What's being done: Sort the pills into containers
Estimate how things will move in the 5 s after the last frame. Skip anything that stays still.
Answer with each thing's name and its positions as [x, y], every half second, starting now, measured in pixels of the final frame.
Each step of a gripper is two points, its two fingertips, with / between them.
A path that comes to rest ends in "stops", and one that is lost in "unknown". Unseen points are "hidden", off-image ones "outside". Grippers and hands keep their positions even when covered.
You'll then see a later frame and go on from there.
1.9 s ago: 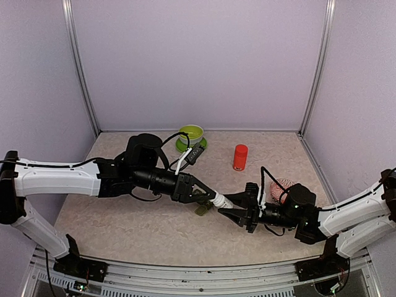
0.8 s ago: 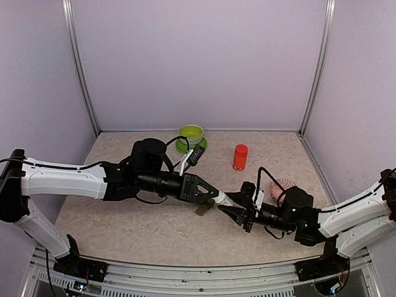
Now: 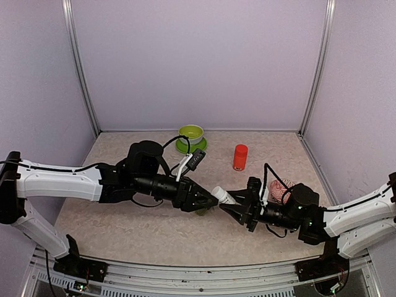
white pill bottle: [223, 196] [218, 185] [218, 186] [216, 187] [210, 190] [209, 191] [208, 191] [207, 191] [212, 192] [218, 194] [218, 196]
robot's left gripper: [210, 196]/[217, 202] [206, 184]/[215, 192] [206, 177]/[216, 184] [208, 180]/[219, 187] [210, 178]/[219, 185] [209, 177]/[219, 183] [209, 177]/[219, 184] [208, 178]/[219, 185] [206, 180]/[217, 185] [203, 185]/[211, 187] [209, 190]/[215, 190]
robot's right gripper: [220, 205]/[224, 195] [214, 194]/[219, 185] [213, 194]/[219, 186] [212, 196]/[217, 187] [206, 197]/[211, 189] [205, 198]/[210, 190] [213, 190]/[219, 181] [204, 196]/[209, 188] [207, 200]/[211, 190] [214, 201]/[218, 191] [214, 203]/[219, 193]

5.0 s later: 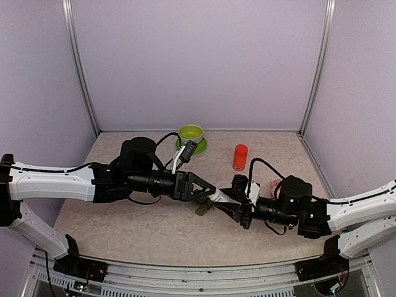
white pill bottle: [218, 196] [218, 197] [216, 199] [209, 196] [184, 186] [158, 181] [149, 179] [148, 182] [148, 183] [148, 183] hidden
robot's left gripper: [208, 189]/[215, 190] [209, 191]/[213, 192] [209, 195]/[212, 197] [203, 189]/[206, 191] [176, 177]/[182, 178] [151, 173]/[157, 174] [144, 176]/[150, 176] [143, 179]/[149, 180] [140, 179]/[152, 180] [136, 168]/[153, 168] [156, 187]/[177, 191]
robot's right gripper: [214, 203]/[219, 193] [214, 204]/[218, 194] [213, 210]/[217, 200] [206, 213]/[217, 186] [210, 208]/[226, 183] [215, 210]/[232, 188] [214, 213]/[231, 190] [214, 214]/[231, 191] [213, 216]/[230, 193] [211, 213]/[228, 193] [210, 199]/[228, 187]

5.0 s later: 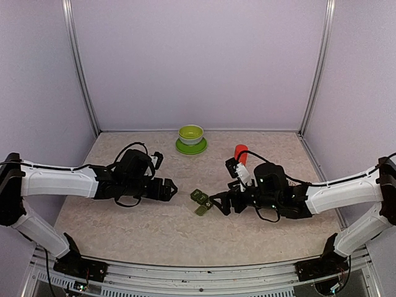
green pill organizer: [202, 200] [202, 200] [202, 200] [198, 201] [193, 202] [189, 202] [187, 202] stops
robot's left gripper: [156, 186]/[176, 190] [171, 195]/[191, 198] [171, 200]/[191, 201] [168, 201]/[188, 202] [166, 200]/[186, 200] [160, 198]/[180, 196] [156, 199]/[175, 196] [162, 196]/[178, 193] [163, 197]/[179, 195] stops
robot's right gripper: [210, 199]/[228, 187] [205, 201]/[221, 194] [199, 206]/[215, 200] [193, 211]/[207, 204] [185, 221]/[198, 212] [178, 222]/[189, 211] [190, 206]/[202, 195] [190, 199]/[200, 192] [191, 199]/[198, 195] stops

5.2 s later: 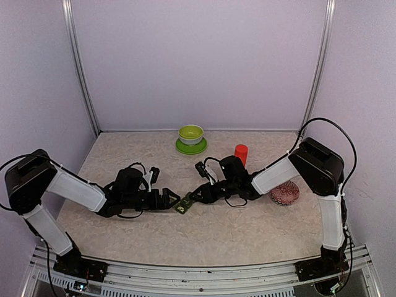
green pill organizer: [184, 204] [184, 204] [184, 204] [184, 203] [183, 202] [183, 201] [182, 198] [181, 196] stops
robot's left gripper: [163, 200]/[179, 198] [167, 200]/[182, 199] [171, 199]/[185, 197] [177, 200]/[190, 200] [182, 205]/[195, 205] [187, 206]/[201, 206] [188, 208]/[201, 209] [183, 210]/[196, 211] [172, 189]/[185, 188] [161, 198]/[176, 190] [160, 200]/[175, 190]

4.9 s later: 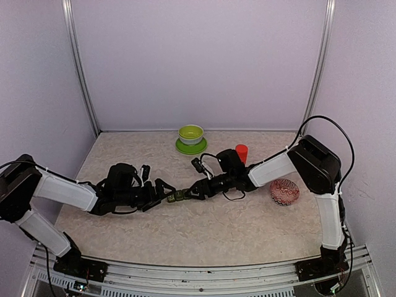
robot's left gripper: [160, 200]/[175, 190] [161, 201]/[175, 192] [158, 205]/[172, 195] [156, 208]/[170, 198] [155, 208]/[169, 198] [154, 206]/[166, 195] [161, 198]/[168, 185] [164, 200]/[170, 187] [167, 200]/[171, 191] stops
robot's right gripper: [186, 195]/[194, 191] [193, 202]/[196, 187] [192, 203]/[191, 187] [188, 203]/[186, 189] [185, 202]/[184, 194] [188, 206]/[187, 198] [183, 205]/[183, 196] stops

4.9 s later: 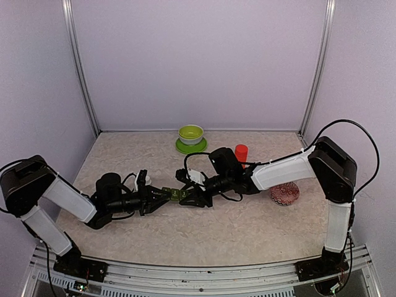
green pill organizer: [174, 195] [175, 198] [174, 200] [175, 199] [179, 203] [179, 203] [180, 203] [180, 203] [180, 205] stops
robot's left gripper: [169, 198]/[170, 194] [170, 201]/[173, 193] [173, 204]/[176, 199] [175, 202]/[176, 198] [179, 205]/[180, 201] [181, 207]/[181, 202] [181, 206]/[182, 202] [183, 206]/[183, 203] [184, 209]/[184, 205] stops
robot's right gripper: [180, 203]/[181, 194] [181, 206]/[181, 197] [180, 209]/[180, 199] [179, 208]/[180, 192] [194, 218]/[194, 197] [188, 213]/[191, 191] [189, 213]/[192, 192] [191, 216]/[192, 197] stops

